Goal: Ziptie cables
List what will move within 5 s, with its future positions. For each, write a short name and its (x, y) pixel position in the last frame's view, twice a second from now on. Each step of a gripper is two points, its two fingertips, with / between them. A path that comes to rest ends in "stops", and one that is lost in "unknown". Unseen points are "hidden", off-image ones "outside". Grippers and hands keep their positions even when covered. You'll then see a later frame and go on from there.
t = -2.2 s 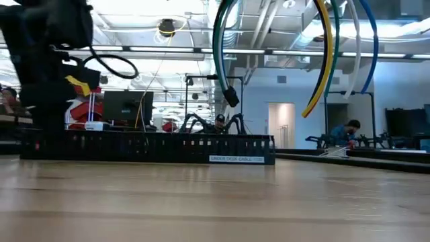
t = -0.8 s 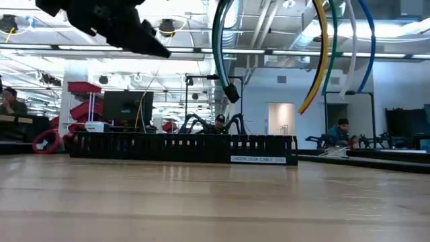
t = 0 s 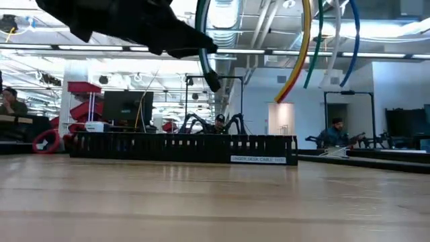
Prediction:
multicolored cable bundle: (286, 35) (285, 35) (255, 53) (217, 75) (201, 85) (200, 87) (198, 88) (189, 95) (180, 99) (175, 101) (175, 100)
left gripper: (214, 53)/(218, 47) (211, 59)/(214, 54) (196, 53)/(200, 48) (179, 45)/(182, 39) (167, 41)/(170, 36) (158, 41)/(162, 36) (150, 42)/(153, 36) (151, 47)/(155, 43) (154, 49)/(157, 44) stops
right gripper: outside outside outside (222, 4)/(225, 7) (217, 12)/(221, 16) (209, 26)/(214, 30) (201, 40)/(208, 44) (210, 35)/(217, 44) (208, 39)/(220, 54) (204, 63)/(221, 78) (198, 90)/(216, 103)

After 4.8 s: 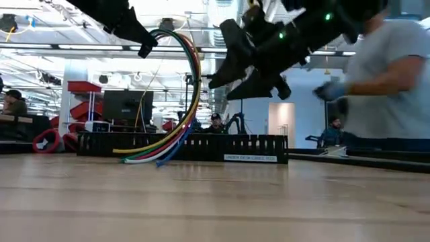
black slotted cable duct: (184, 147) (184, 147) (185, 147) (186, 147) (187, 147) (187, 147) (187, 147) (187, 147) (183, 147) (168, 146) (161, 146)
multicolored cable bundle: (175, 101) (175, 99) (193, 95) (212, 91) (230, 89) (239, 99) (232, 111) (231, 113) (223, 118) (210, 124) (206, 134)
left gripper: (155, 47)/(158, 42) (156, 45)/(159, 40) (150, 60)/(153, 56) (143, 75)/(148, 72) (140, 91)/(144, 88) (142, 109)/(147, 105) (132, 116)/(137, 113) (129, 124)/(135, 122) (119, 133)/(125, 131) (107, 136)/(113, 135) (100, 138)/(106, 137)
right gripper: (209, 87)/(227, 98) (183, 96)/(200, 110) (201, 94)/(214, 105) (220, 93)/(228, 100) (238, 93)/(242, 97) (249, 103)/(253, 106) (244, 117)/(248, 120) (243, 118)/(248, 120) (245, 119)/(250, 122) (256, 123)/(261, 125) (264, 129)/(270, 130)

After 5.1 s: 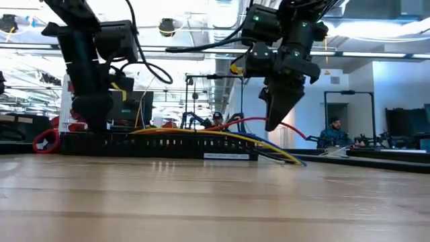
left gripper: (98, 138)/(104, 137) (113, 132)/(119, 130) (136, 123)/(142, 120) (150, 118)/(156, 115) (151, 118)/(157, 115) (151, 118)/(157, 115) (151, 118)/(156, 115) (151, 119)/(156, 116) (150, 119)/(156, 116) stops
right gripper: (265, 130)/(271, 131) (265, 129)/(271, 131) (265, 138)/(272, 139) (264, 145)/(272, 146) (265, 149)/(270, 151) (262, 137)/(267, 139) (260, 136)/(266, 139) (257, 143)/(266, 146) (261, 143)/(269, 145) (264, 138)/(270, 140) (264, 134)/(270, 136)

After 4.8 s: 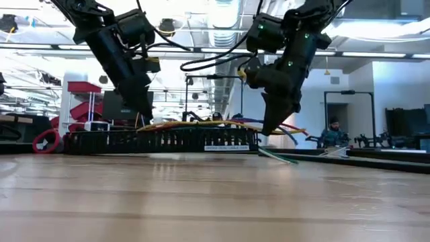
black slotted cable duct: (163, 141) (165, 142) (164, 146) (163, 147) (161, 147) (156, 147) stops
multicolored cable bundle: (205, 130) (208, 130) (206, 142) (206, 144) stops
left gripper: (148, 120)/(153, 118) (148, 121)/(153, 118) (146, 122)/(151, 119) (146, 122)/(150, 120) (143, 124)/(148, 121) (127, 131)/(133, 129) (103, 140)/(110, 140) (107, 139)/(114, 138) (60, 136)/(66, 133) (37, 147)/(42, 144) (39, 155)/(47, 154)
right gripper: (262, 134)/(267, 136) (268, 134)/(274, 137) (265, 128)/(272, 133) (273, 153)/(278, 154) (272, 159)/(278, 159) (267, 155)/(272, 156) (270, 155)/(276, 156) (270, 155)/(276, 156) (272, 155)/(277, 156) (272, 155)/(277, 156) (266, 153)/(272, 154)

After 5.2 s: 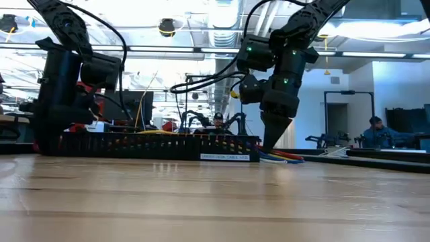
black slotted cable duct: (153, 147) (155, 147) (158, 147) (160, 147) (162, 147) (166, 147) (167, 147) (173, 147) stops
left gripper: (43, 155)/(52, 154) (46, 155)/(55, 154) (49, 155)/(58, 154) (52, 155)/(60, 154) (55, 155)/(63, 154) (59, 155)/(66, 154) (61, 155)/(68, 154) (67, 155)/(74, 154) (69, 155)/(75, 154) stops
right gripper: (263, 152)/(269, 153) (264, 146)/(270, 148) (265, 140)/(271, 143) (267, 134)/(273, 138) (269, 154)/(276, 155) (273, 162)/(279, 162) (274, 160)/(282, 160) (277, 159)/(284, 159) (287, 165)/(295, 165) (293, 160)/(302, 161) (284, 159)/(293, 159)

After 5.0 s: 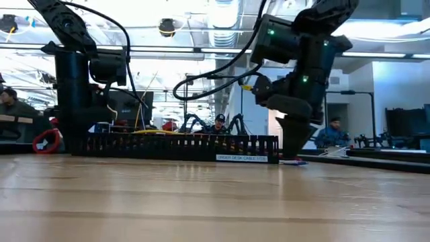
black slotted cable duct: (176, 147) (177, 140) (179, 142) (181, 148) (184, 148) (191, 148) stops
left gripper: (71, 155)/(78, 154) (72, 154)/(79, 153) (73, 154)/(80, 153) (74, 154)/(81, 153) (79, 154)/(85, 153) (100, 151)/(107, 149) (127, 140)/(133, 138) (154, 130)/(159, 128) (179, 123)/(183, 121) (195, 131)/(200, 128) (205, 135)/(210, 133)
right gripper: (284, 159)/(293, 159) (280, 142)/(287, 142) (282, 136)/(289, 137) (290, 136)/(298, 141) (305, 138)/(311, 143) (332, 143)/(338, 145) (327, 141)/(332, 142) (321, 139)/(326, 139) (313, 135)/(319, 138) (290, 123)/(304, 148) (277, 116)/(296, 153)

